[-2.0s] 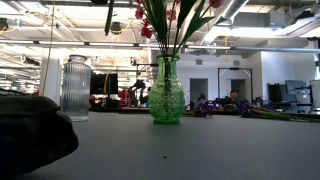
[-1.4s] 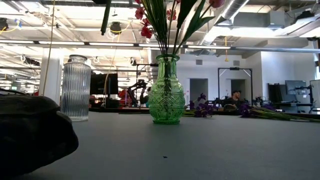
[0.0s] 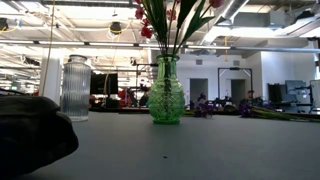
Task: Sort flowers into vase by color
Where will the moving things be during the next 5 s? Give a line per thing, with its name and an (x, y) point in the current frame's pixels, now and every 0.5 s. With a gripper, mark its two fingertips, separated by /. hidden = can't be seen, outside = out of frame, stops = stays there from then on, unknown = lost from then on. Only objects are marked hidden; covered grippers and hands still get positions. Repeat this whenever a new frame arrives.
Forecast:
tulip with long green stem and leaves: hidden hidden (82, 22) (83, 24) (84, 32) (86, 38) (88, 42) stops
robot's left gripper: outside outside (88, 0)/(88, 0) (92, 7)/(92, 7) (93, 23)/(93, 23) (94, 34)/(92, 32) (89, 39)/(83, 34) (50, 36)/(36, 22) outside outside outside

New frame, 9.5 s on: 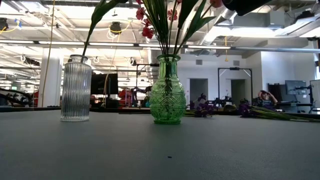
dark purple tulip: hidden hidden (12, 20) (18, 30) (18, 24) (16, 19) hidden (70, 17) (82, 26) (78, 31) (73, 35)
robot's left gripper: outside outside outside outside outside outside outside outside outside (82, 2)/(82, 2) (81, 23)/(76, 17)
robot's right gripper: outside outside outside outside outside outside/(52, 2) (93, 16)/(111, 37) (93, 11)/(112, 35) (92, 10)/(111, 34) (92, 9)/(112, 34) (176, 49)/(179, 60)

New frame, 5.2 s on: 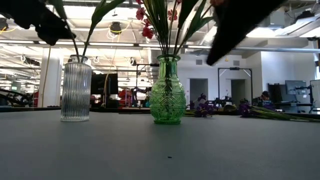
purple iris bunch: (270, 113) (270, 113) (270, 113) (270, 113) (270, 113) (270, 113) (268, 113) (247, 93) (199, 43) (161, 12) (140, 16)
robot's left gripper: (76, 35)/(66, 25) (58, 37)/(45, 21) (69, 27)/(65, 18) (84, 35)/(85, 32) (93, 37)/(95, 34) (94, 40)/(96, 36) (94, 39)/(95, 36) (91, 38)/(92, 34) (101, 38)/(101, 34) (105, 39)/(106, 33) (114, 43)/(117, 39)
robot's right gripper: (208, 57)/(206, 64) (258, 68)/(253, 65) (276, 76)/(274, 76) (270, 92)/(272, 91) (280, 100)/(286, 98) (281, 110)/(287, 108) (286, 122)/(293, 120) (260, 104)/(261, 104) (209, 50)/(209, 50) (171, 20)/(171, 20) (142, 17)/(142, 18)

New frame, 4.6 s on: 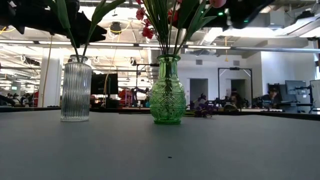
purple iris bunch: (156, 9) (136, 17) (133, 18) (131, 19) (128, 20) (115, 19) (103, 17) (92, 17) (88, 20) (84, 23) (82, 27)
robot's left gripper: (105, 38)/(107, 33) (116, 41)/(119, 38) (126, 46)/(127, 42) (131, 47)/(131, 42) (131, 45)/(131, 43) (131, 43)/(131, 43) (118, 29)/(118, 29) (95, 20)/(95, 20) (87, 22)/(87, 22) (85, 21)/(85, 20) (86, 38)/(85, 37)
robot's right gripper: (164, 18)/(164, 19) (138, 19)/(138, 19) (132, 21)/(132, 22) (129, 18)/(129, 19) (128, 18)/(128, 19) (127, 18)/(128, 22) (141, 21)/(142, 32) (153, 10)/(153, 22) (150, 4)/(149, 18) stops

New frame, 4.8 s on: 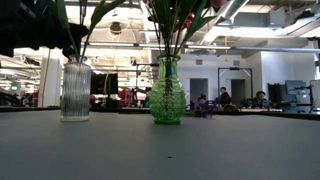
purple iris bunch: (82, 25) (81, 30) (80, 34) (80, 37) (81, 39) (82, 40) (83, 45) stops
robot's left gripper: (87, 30)/(87, 30) (86, 41)/(84, 39) (87, 51)/(80, 46) (90, 49)/(83, 44) (88, 45)/(81, 39) (83, 49)/(74, 44) (78, 48)/(68, 43) (71, 51)/(61, 45) (67, 37)/(59, 31) (69, 35)/(63, 31) (70, 35)/(65, 32)
robot's right gripper: (150, 5)/(150, 19) (150, 5)/(150, 19) (150, 5)/(150, 19) (151, 6)/(150, 20) (155, 12)/(154, 26) (156, 14)/(154, 27) (158, 17)/(157, 31) (174, 31)/(175, 42) (179, 51)/(181, 58) (175, 72)/(178, 78) (173, 100)/(176, 104)

